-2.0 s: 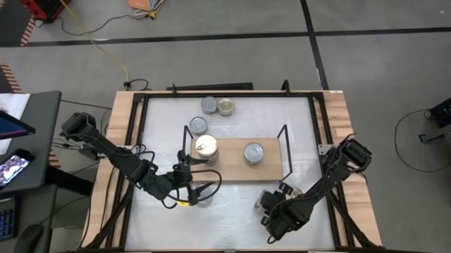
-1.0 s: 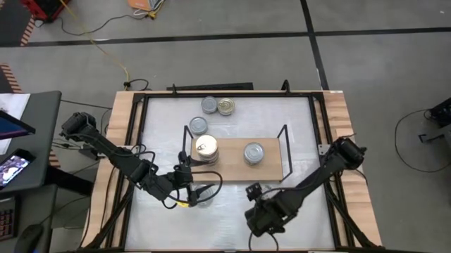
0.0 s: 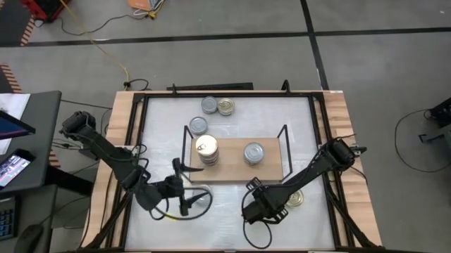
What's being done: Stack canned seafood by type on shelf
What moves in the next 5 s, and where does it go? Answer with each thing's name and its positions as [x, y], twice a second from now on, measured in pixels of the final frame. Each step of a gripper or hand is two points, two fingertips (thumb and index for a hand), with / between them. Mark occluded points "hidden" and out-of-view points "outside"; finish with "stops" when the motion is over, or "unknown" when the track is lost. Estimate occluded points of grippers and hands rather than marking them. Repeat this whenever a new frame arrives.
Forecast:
robot's left gripper: [205, 170]/[209, 192] [203, 169]/[208, 191] [203, 172]/[207, 194] [201, 169]/[207, 191] [201, 169]/[207, 191] [201, 169]/[207, 191] [201, 167]/[206, 189] [200, 176]/[203, 199] [199, 178]/[203, 201] [201, 155]/[210, 175] [202, 131]/[211, 151]
robot's right gripper: [267, 202]/[261, 195] [258, 195]/[255, 188] [248, 155]/[247, 148] [250, 149]/[250, 145] [249, 152]/[249, 147] [251, 150]/[252, 144] [249, 149]/[250, 143] [254, 140]/[253, 131] [268, 141]/[269, 131] [250, 109]/[252, 105] [235, 110]/[237, 106]

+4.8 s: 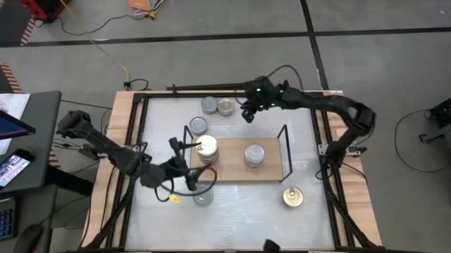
gold pull-tab can: [225, 107] [225, 107] [225, 107] hidden hidden hidden hidden hidden hidden [237, 114] [233, 112]
human hand: outside outside [254, 249]/[262, 242] outside outside outside outside outside outside [242, 237]/[275, 227] outside
robot's left gripper: [203, 142]/[211, 162] [199, 118]/[208, 138] [194, 110]/[202, 129] [194, 109]/[202, 128] [195, 111]/[202, 130] [196, 112]/[203, 132] [196, 114]/[202, 133] [196, 116]/[202, 135] [195, 119]/[200, 138] stops
robot's right gripper: [240, 108]/[242, 105] [227, 114]/[230, 108] [231, 107]/[234, 103] [241, 117]/[243, 112] [246, 120]/[246, 114] [235, 126]/[231, 112] [233, 127]/[227, 112] [232, 125]/[225, 111] [238, 123]/[231, 110] [244, 119]/[235, 110] [244, 119]/[239, 113]

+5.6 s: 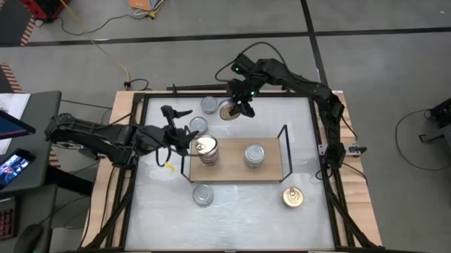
gold pull-tab can: [229, 110] [220, 115] [216, 125] [210, 141] [203, 144] stops
robot's left gripper: [193, 111]/[199, 129] [202, 117]/[200, 127] [201, 124]/[200, 132] [190, 130]/[191, 139] [184, 138]/[186, 147] [183, 143]/[184, 153] [182, 144]/[183, 154] [183, 147]/[183, 157] [184, 151]/[184, 162] stops
robot's right gripper: [230, 116]/[228, 108] [217, 119]/[218, 115] [216, 127]/[216, 123] [211, 143]/[211, 139] [202, 147]/[204, 144] [204, 145]/[207, 143] [203, 140]/[208, 139] [204, 140]/[211, 140] [207, 138]/[213, 139] [206, 135]/[212, 135] [202, 134]/[210, 134]

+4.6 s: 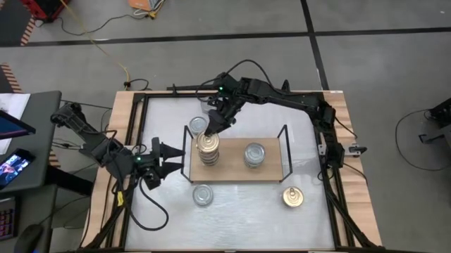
robot's left gripper: [185, 153]/[185, 164] [186, 151]/[186, 163] [186, 146]/[186, 162] [180, 118]/[183, 135] [183, 118]/[186, 135] [182, 117]/[186, 133] stops
robot's right gripper: [205, 134]/[212, 135] [203, 133]/[211, 134] [219, 115]/[225, 113] [241, 116]/[248, 105] [257, 140]/[263, 127] [265, 200]/[261, 181] [275, 230]/[278, 213] [292, 215]/[298, 202] [294, 207]/[298, 198] [292, 206]/[292, 205] [291, 209]/[291, 208]

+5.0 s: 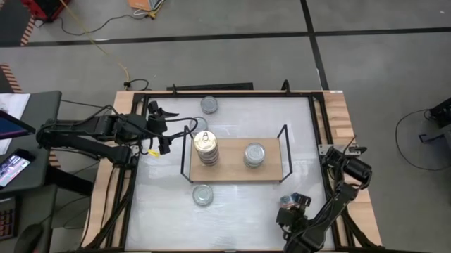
gold pull-tab can: [290, 200] [292, 200] hidden hidden hidden hidden hidden [314, 204] [315, 204] [311, 204] [310, 204]
robot's left gripper: [180, 115]/[184, 131] [180, 115]/[184, 131] [179, 117]/[183, 133] [179, 117]/[183, 133] [180, 120]/[183, 136] [179, 121]/[182, 137] [179, 121]/[182, 137] [179, 121]/[182, 137] [179, 123]/[182, 139] stops
robot's right gripper: [291, 209]/[291, 208] [291, 214]/[292, 211] [286, 213]/[290, 197] [287, 209]/[290, 191] [291, 209]/[286, 191] [300, 205]/[292, 190] [300, 204]/[292, 192] [294, 205]/[291, 199] [301, 206]/[306, 194] [306, 204]/[315, 194] [305, 201]/[313, 190]

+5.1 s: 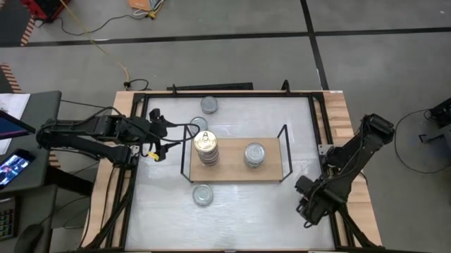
gold pull-tab can: [310, 204] [309, 203] [309, 202] [305, 205] [300, 208] [278, 195] [242, 152] [213, 137] [205, 139] stops
robot's left gripper: [179, 126]/[181, 142] [177, 130]/[179, 145] [177, 130]/[179, 145] [177, 129]/[179, 144] [180, 123]/[183, 139] [183, 126]/[184, 142] [181, 125]/[183, 142] [179, 125]/[180, 138] [188, 139]/[186, 148] [195, 147]/[192, 158] [196, 148]/[193, 159]
robot's right gripper: [305, 201]/[313, 191] [303, 206]/[314, 191] [308, 213]/[317, 199] [312, 211]/[317, 203] [304, 212]/[308, 205] [280, 204]/[281, 198] [242, 154]/[243, 150] [213, 139]/[216, 137] [205, 139]/[209, 138] [203, 140]/[208, 138] [207, 144]/[215, 142]

